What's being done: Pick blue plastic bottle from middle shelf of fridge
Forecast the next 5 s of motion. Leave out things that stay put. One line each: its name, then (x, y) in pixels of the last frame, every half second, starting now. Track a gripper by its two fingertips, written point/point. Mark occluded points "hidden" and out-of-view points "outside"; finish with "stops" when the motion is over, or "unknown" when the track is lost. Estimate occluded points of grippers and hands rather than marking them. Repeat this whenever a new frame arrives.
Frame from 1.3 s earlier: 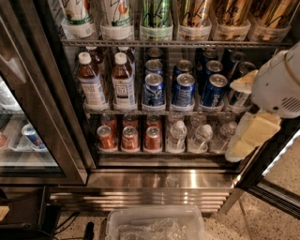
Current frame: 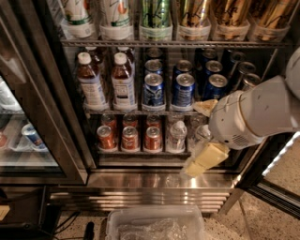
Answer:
robot gripper with yellow fingers: (183, 174)/(193, 105) (164, 169)/(179, 101) (145, 164)/(165, 97) (127, 161)/(155, 98) (107, 150)/(147, 94) (99, 144)/(148, 94) (96, 140)/(149, 95) (94, 137)/(148, 95) (91, 132)/(146, 94) (90, 125)/(143, 94) (96, 117)/(136, 96)

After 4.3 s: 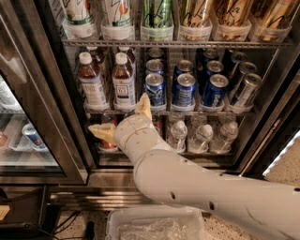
robot gripper with yellow fingers: (89, 128)/(145, 94) (94, 119)/(139, 96) (95, 115)/(136, 96) (94, 113)/(135, 95) (93, 111)/(135, 95) (97, 108)/(139, 93) (101, 105)/(143, 92) (101, 103)/(140, 92) (103, 98)/(139, 89) (106, 93)/(138, 85) (110, 90)/(137, 84)

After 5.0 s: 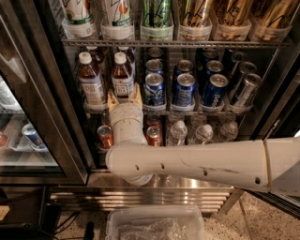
robot gripper with yellow fingers: (110, 90)/(137, 84) (110, 90)/(136, 84) (110, 90)/(135, 84) (110, 90)/(136, 84) (111, 90)/(136, 85) (111, 89)/(137, 84) (111, 86)/(137, 81) (111, 86)/(137, 81) (112, 86)/(138, 82) (111, 86)/(138, 82) (105, 83)/(134, 79)

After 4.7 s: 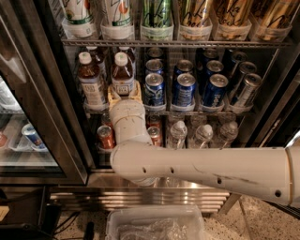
tea bottle with blue label: (123, 82) (119, 77) (116, 76) (117, 77) (124, 82) (137, 83) (140, 82) (145, 79) (162, 73) (162, 76) (162, 78)
robot gripper with yellow fingers: (110, 85)/(137, 81) (103, 82)/(132, 78) (100, 82)/(130, 77) (100, 84)/(131, 80) (106, 89)/(137, 85) (117, 91)/(149, 88) (120, 92)/(152, 89) (125, 89)/(154, 85) (143, 80)/(164, 73) (143, 84)/(164, 75) (142, 88)/(164, 78)

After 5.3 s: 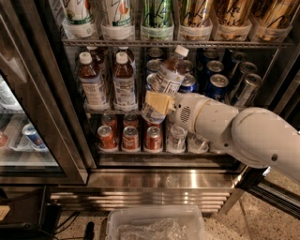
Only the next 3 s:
tea bottle with blue label: (164, 87) (162, 89) (161, 89) (160, 91) (158, 95) (154, 102) (146, 115)
robot gripper with yellow fingers: (145, 97)/(166, 88) (144, 99)/(164, 89) (143, 101)/(162, 90) (142, 103)/(160, 92) (141, 108)/(156, 96) (137, 117)/(151, 103) (131, 133)/(142, 115)

